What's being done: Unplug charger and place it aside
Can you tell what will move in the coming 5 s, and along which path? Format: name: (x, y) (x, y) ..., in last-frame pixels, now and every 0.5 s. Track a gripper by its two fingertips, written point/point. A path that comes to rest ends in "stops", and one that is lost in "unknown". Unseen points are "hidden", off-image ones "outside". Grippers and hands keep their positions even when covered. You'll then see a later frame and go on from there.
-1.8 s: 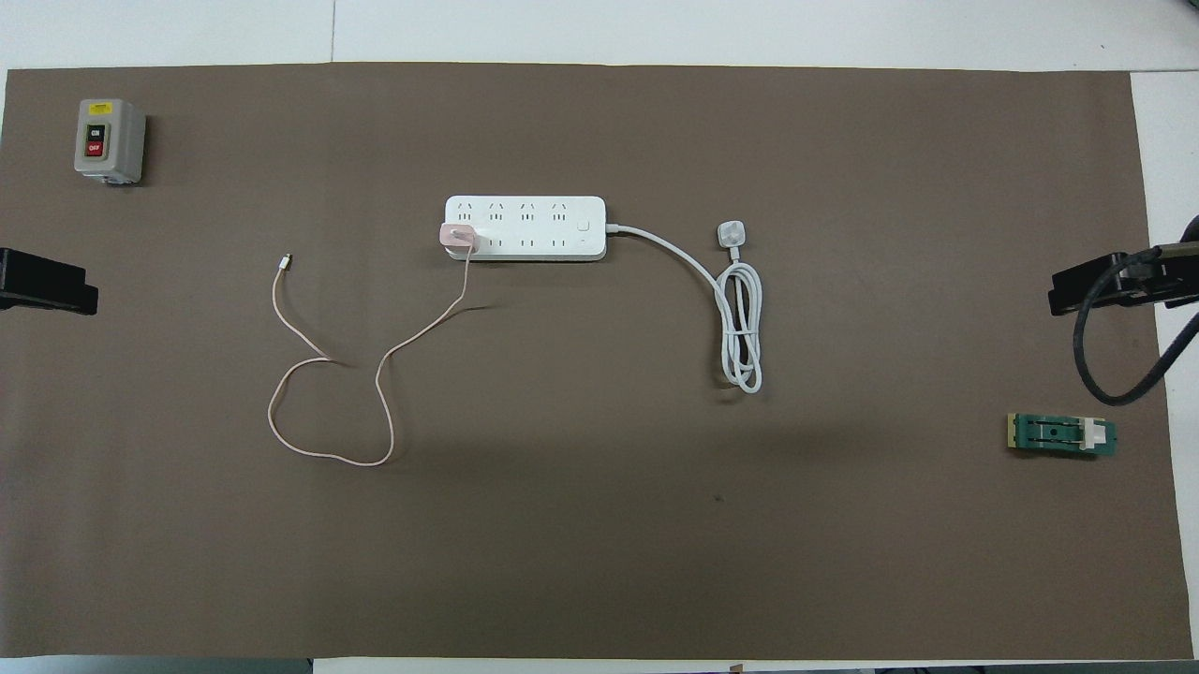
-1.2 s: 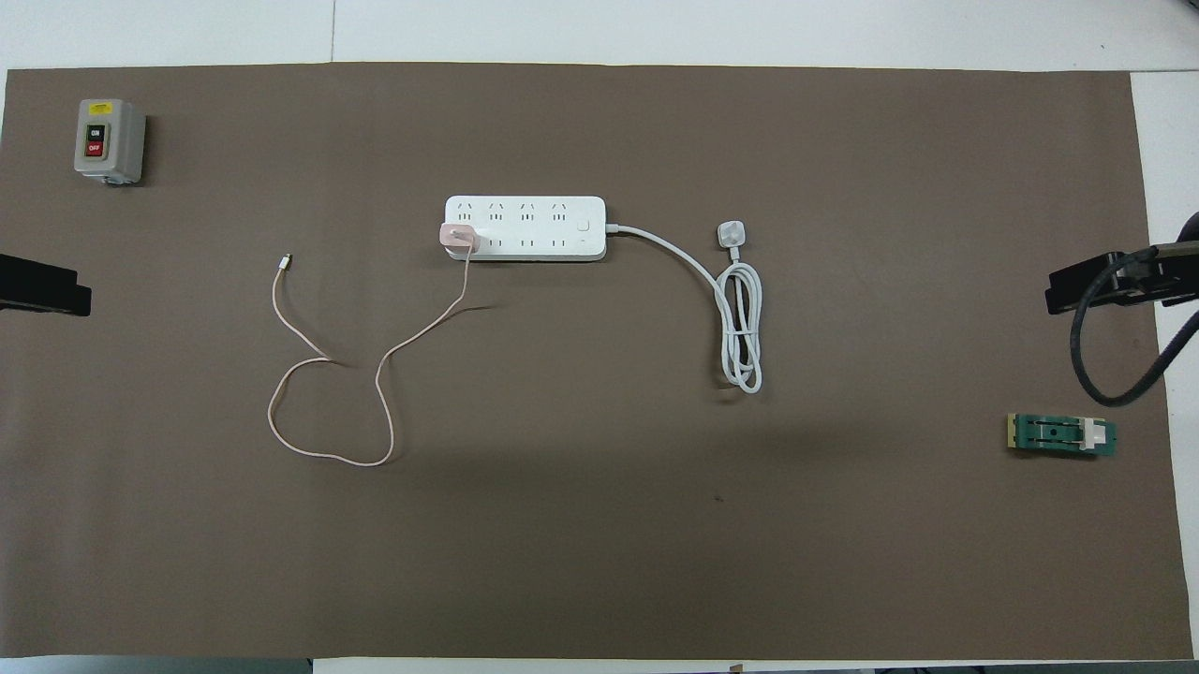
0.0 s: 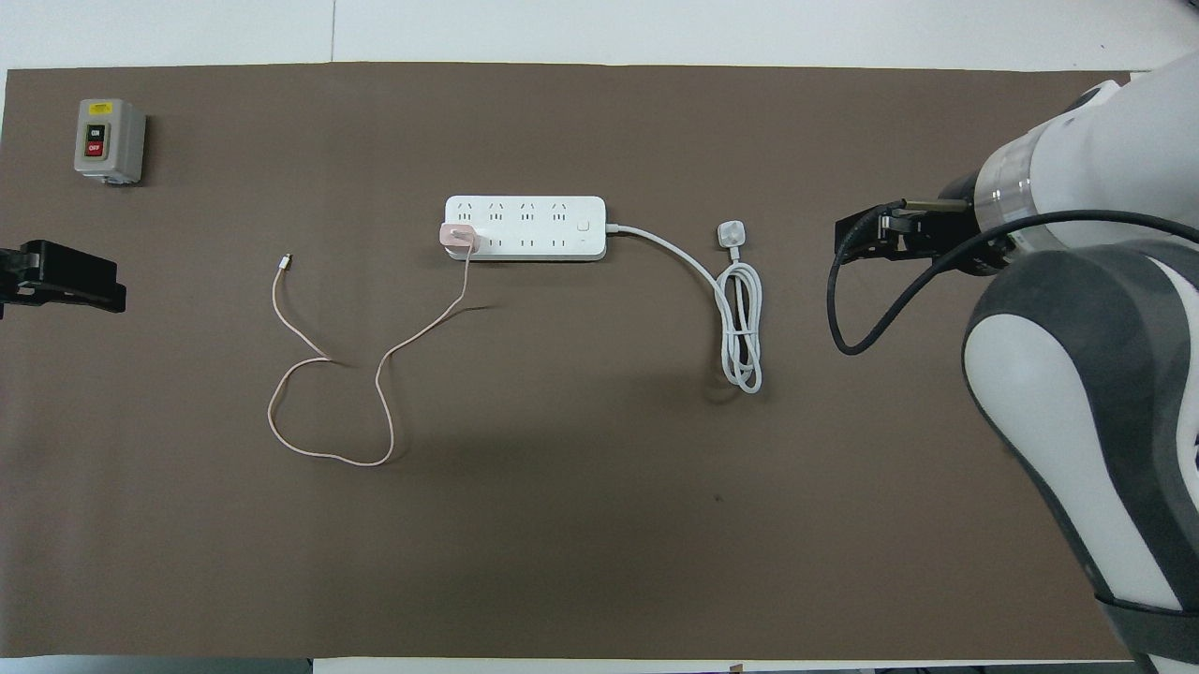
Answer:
robot's left gripper: (111, 298)/outside (212, 238)/(120, 290) (309, 177)/(279, 261) (362, 200)/(356, 273) (380, 185)/(382, 254) (425, 189)/(430, 255) (471, 202)/(475, 266) (459, 199)/(463, 260) (463, 225)/(465, 248) stops
robot's right gripper: (931, 261)/(844, 253) (826, 245)/(756, 207) (722, 240)/(687, 170) (579, 279)/(580, 206) (603, 258)/(616, 193) (605, 311)/(599, 247) (590, 291)/(580, 226) (607, 271)/(598, 208) (594, 259)/(585, 197) stops

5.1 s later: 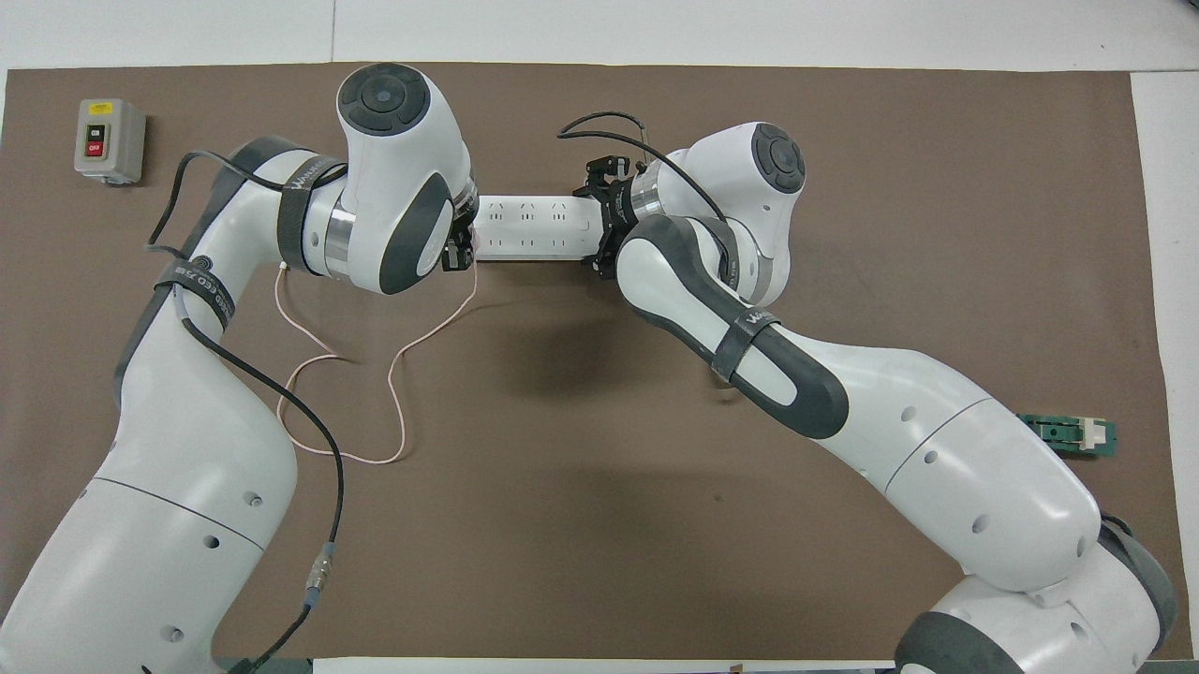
pink charger with cable: (457, 236) (450, 224) (437, 215) (428, 246) (388, 350) (310, 466) (272, 452) (274, 414) (284, 413) (293, 412) (294, 412)
robot's left gripper: (463, 226)/(464, 247) (443, 202)/(445, 225) (444, 200)/(442, 223) (439, 244)/(424, 265) (397, 373)/(374, 388) (313, 462)/(287, 473) (263, 426)/(239, 438) (200, 379)/(123, 425) (125, 290)/(42, 346) outside outside
robot's right gripper: (586, 258)/(579, 198) (586, 258)/(579, 198) (586, 258)/(579, 198) (572, 256)/(561, 191) (665, 258)/(625, 193) (876, 276)/(797, 248) (1037, 304)/(936, 292) (1152, 320)/(1045, 310) (1147, 311)/(1043, 304) outside/(1135, 300) (1176, 301)/(1076, 297)

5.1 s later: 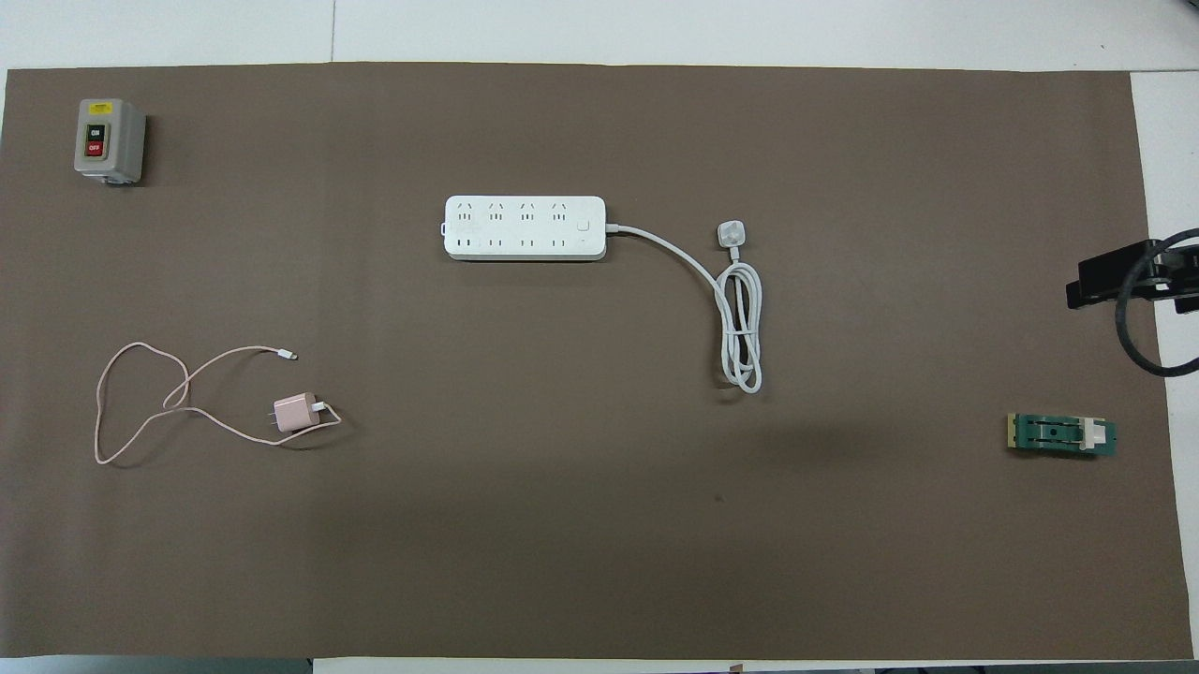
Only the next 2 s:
robot's left gripper: outside outside (31, 359)/outside (50, 333)/outside (62, 323)/outside

